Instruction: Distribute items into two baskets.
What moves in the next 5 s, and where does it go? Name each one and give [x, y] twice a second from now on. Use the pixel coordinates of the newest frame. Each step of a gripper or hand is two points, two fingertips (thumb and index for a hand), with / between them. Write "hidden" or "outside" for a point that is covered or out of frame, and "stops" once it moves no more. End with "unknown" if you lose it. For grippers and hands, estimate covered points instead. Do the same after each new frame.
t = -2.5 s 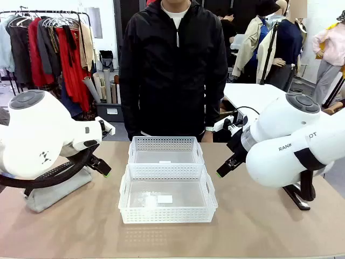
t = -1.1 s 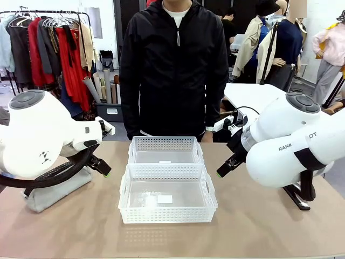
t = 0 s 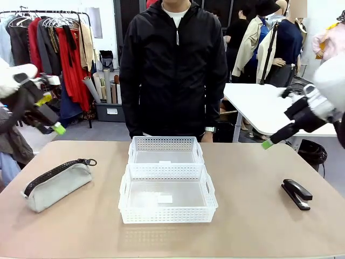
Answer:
hand on the left: outside [150, 140]/[146, 145] [140, 126]/[135, 131] [116, 126]/[99, 132] [106, 134]/[83, 142] [107, 135]/[83, 144] [106, 135]/[82, 143] [107, 134]/[82, 143] [106, 135]/[83, 143] stops
hand on the right: [201, 147]/[204, 153] [200, 146]/[203, 153] [198, 146]/[202, 152] [193, 144]/[197, 150] [189, 143]/[192, 149] stops
robot's left gripper: [63, 133]/[49, 132] [20, 119]/[7, 123] [16, 116]/[5, 120] [16, 119]/[6, 124] [16, 120]/[6, 124] [16, 120]/[6, 124] [28, 119]/[17, 122] [52, 132]/[39, 129] [54, 148]/[43, 140] [53, 162]/[44, 153] [60, 172]/[52, 161]
robot's right gripper: [273, 142]/[262, 147] [299, 140]/[291, 142] [322, 133]/[315, 133] [325, 133]/[318, 133] stops

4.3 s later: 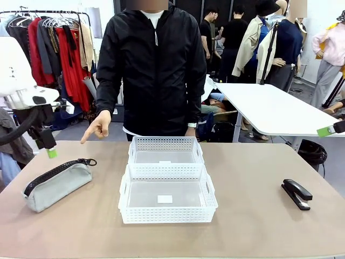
gray pencil case with black zipper: [58, 185] [58, 185] [58, 185] [58, 184] [57, 184] [56, 183] [55, 183] [55, 183] [50, 166] [37, 135] [36, 123]
hand on the left: [106, 135]/[82, 143] [107, 136]/[84, 144] [108, 137]/[85, 145] [109, 138]/[86, 145] [109, 138]/[87, 145] [110, 139]/[87, 145] [120, 132]/[112, 138] [129, 143]/[125, 149] [126, 148]/[122, 153] [129, 147]/[126, 152] [133, 148]/[130, 153]
hand on the right: [185, 142]/[189, 149] [187, 143]/[191, 150] [189, 144]/[193, 151] [191, 145]/[194, 152] [192, 146]/[196, 152] [194, 147]/[198, 153] [192, 146]/[196, 153] [187, 145]/[191, 151] [188, 142]/[192, 148] [188, 142]/[192, 148] [192, 143]/[196, 150]
robot's left gripper: [52, 157]/[43, 148] [57, 168]/[49, 158] [63, 176]/[55, 165] [67, 181]/[60, 170] [66, 183]/[60, 172] [65, 181]/[63, 177] [64, 180]/[63, 179] [64, 180]/[63, 179] [62, 167]/[62, 166] [43, 132]/[43, 131] [45, 121]/[45, 120]

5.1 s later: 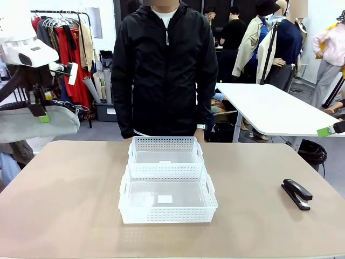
gray pencil case with black zipper: [37, 122] [37, 122] [37, 122] [37, 122] [38, 122] [46, 120] [63, 118] [79, 117] [90, 122] [100, 128] [107, 133]
hand on the left: [133, 148]/[130, 153] [151, 137]/[144, 145] [168, 127]/[157, 136] [179, 124]/[165, 134] [180, 127]/[166, 137] [180, 127]/[166, 137] [177, 128]/[164, 139] [175, 129]/[163, 140] [177, 127]/[166, 136] [178, 124]/[170, 131] [166, 65]/[152, 46]
hand on the right: [194, 144]/[197, 150] [196, 144]/[200, 150] [198, 144]/[202, 151] [201, 145]/[204, 151] [205, 145]/[208, 151] [209, 146]/[212, 152] [205, 147]/[208, 153] [201, 148]/[204, 154] [202, 148]/[205, 155] [203, 149]/[206, 155] [205, 149]/[208, 155]
robot's left gripper: [45, 121]/[45, 120] [45, 121]/[45, 120] [45, 121]/[45, 120] [45, 121]/[45, 120] [45, 121]/[45, 120] [60, 119]/[60, 118] [77, 115]/[77, 114] [88, 117]/[88, 116] [101, 123]/[101, 123] [109, 130]/[109, 129] [115, 132]/[115, 131]

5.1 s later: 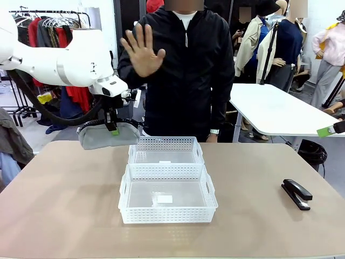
gray pencil case with black zipper: [109, 134] [99, 133] [53, 140] [53, 142] [53, 142] [53, 142] [53, 142] [53, 142] [54, 142] [55, 149] [61, 161]
hand on the left: [163, 50]/[148, 25] [162, 54]/[144, 30] [163, 53]/[146, 30] [159, 55]/[143, 32] [157, 59]/[142, 38] [181, 126]/[168, 133] [183, 140]/[170, 154] [183, 142]/[170, 158] [183, 139]/[170, 155] [181, 140]/[168, 155] [176, 141]/[163, 157]
robot's left gripper: [116, 133]/[117, 132] [106, 132]/[106, 132] [64, 141]/[65, 140] [65, 142]/[66, 141] [65, 142]/[66, 141] [65, 142]/[65, 141] [65, 142]/[65, 141] [65, 142]/[65, 141] [65, 142]/[65, 141] [67, 147]/[68, 146] [71, 163]/[72, 162]

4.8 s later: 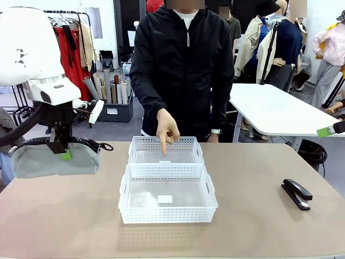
gray pencil case with black zipper: [56, 158] [70, 167] [91, 171] [118, 165] [133, 168] [149, 171] [163, 174] [169, 182] [170, 190] [170, 194] [170, 196]
hand on the right: [207, 148]/[210, 155] [199, 149]/[202, 156] [203, 150]/[206, 156] [202, 149]/[205, 156] [202, 149]/[205, 156] [203, 149]/[206, 155] [203, 148]/[206, 155] [203, 148]/[206, 154] [204, 147]/[207, 153] [205, 145]/[208, 152] [206, 145]/[209, 151]
robot's left gripper: [67, 157]/[68, 156] [82, 168]/[83, 167] [103, 171]/[104, 170] [128, 164]/[128, 163] [148, 165]/[148, 164] [163, 170]/[163, 169] [171, 172]/[171, 171] [178, 177]/[178, 176] [178, 189]/[178, 187] [178, 192]/[178, 191] [178, 194]/[178, 189]

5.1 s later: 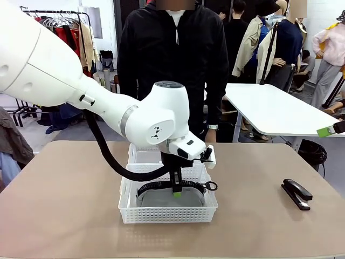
hand on the right: [205, 145]/[208, 151] [204, 145]/[207, 151] [203, 146]/[206, 152] [202, 147]/[205, 153] [200, 147]/[203, 153] stops
robot's left gripper: [178, 193]/[178, 186] [173, 185]/[170, 169] [165, 182]/[163, 164] [167, 183]/[163, 165] [167, 182]/[164, 164] [161, 164]/[155, 148] [137, 136]/[127, 126] [98, 124]/[86, 120] [60, 116]/[51, 116] [43, 122]/[37, 123] [38, 123]/[34, 123]

